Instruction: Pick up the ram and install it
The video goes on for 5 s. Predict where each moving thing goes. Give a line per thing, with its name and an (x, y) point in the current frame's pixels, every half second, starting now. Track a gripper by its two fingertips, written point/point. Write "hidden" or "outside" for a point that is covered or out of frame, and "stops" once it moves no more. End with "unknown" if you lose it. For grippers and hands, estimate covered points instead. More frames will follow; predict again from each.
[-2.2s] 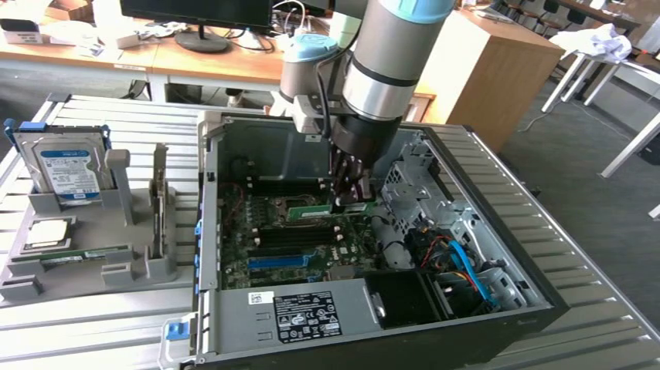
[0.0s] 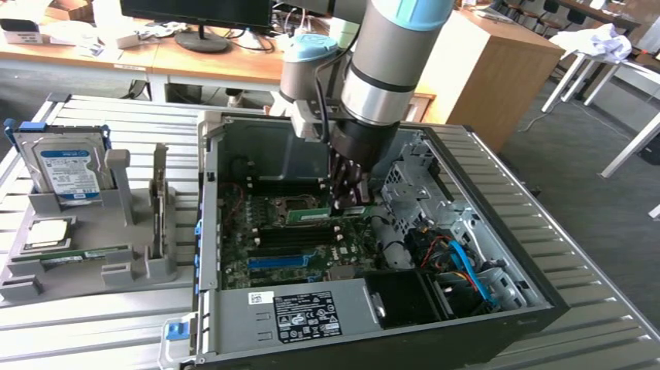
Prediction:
green RAM stick: (330, 214) (329, 215) (329, 216) (328, 217) (327, 217) (325, 218) (324, 219) (323, 221) stops
gripper: (334, 213)/(335, 214) (334, 214)/(335, 215) (334, 215)/(334, 216) (333, 217)/(333, 218) (332, 217)/(332, 218) (329, 218)/(330, 220) (329, 219)/(329, 221) (328, 221)/(329, 222) (328, 222)/(328, 224) stops

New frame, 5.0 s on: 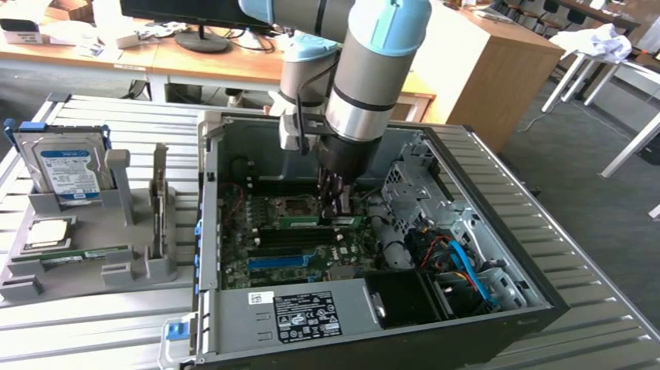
green RAM stick: (319, 221) (316, 222) (313, 224) (310, 225) (309, 225) (308, 224) stops
gripper: (323, 222)/(324, 223) (321, 222)/(321, 224) (318, 224)/(318, 225) (315, 225)/(315, 227) (314, 226)/(315, 227) (313, 224)/(314, 226) (312, 224)/(313, 225) stops

